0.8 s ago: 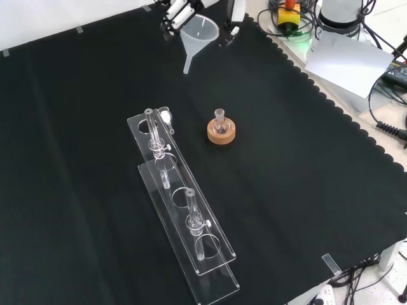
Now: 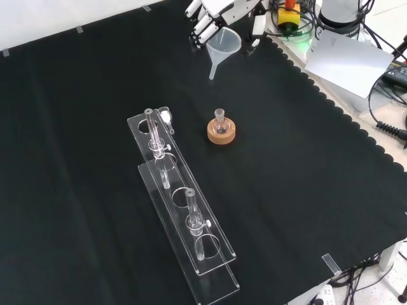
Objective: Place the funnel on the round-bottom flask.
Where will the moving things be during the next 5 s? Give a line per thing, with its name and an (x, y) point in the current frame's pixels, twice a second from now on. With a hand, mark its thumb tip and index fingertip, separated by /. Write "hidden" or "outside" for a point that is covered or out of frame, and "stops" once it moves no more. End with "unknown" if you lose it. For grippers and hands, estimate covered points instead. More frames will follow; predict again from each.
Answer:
translucent plastic funnel: (222, 48) (223, 56) (224, 64) (225, 72) (227, 79) (227, 83) (225, 85) (223, 87) (222, 87) (221, 91) (219, 91)
white five-fingered robot hand: (245, 53)/(201, 46) (246, 61)/(203, 56) (246, 69)/(205, 65) (247, 77)/(206, 75) (248, 84)/(207, 82) (247, 88)/(206, 86) (245, 90)/(205, 90) (243, 92)/(203, 92) (242, 91)/(202, 92) (240, 95)/(200, 97) (238, 94)/(199, 97)

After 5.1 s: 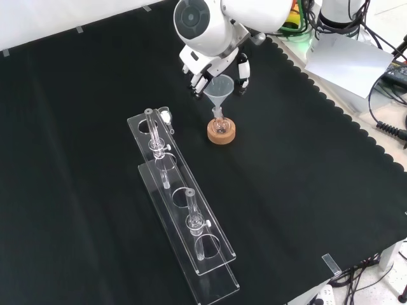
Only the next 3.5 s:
translucent plastic funnel: (218, 91) (220, 91) (224, 95) (221, 95) (220, 93) (221, 95) (219, 98) (218, 100)

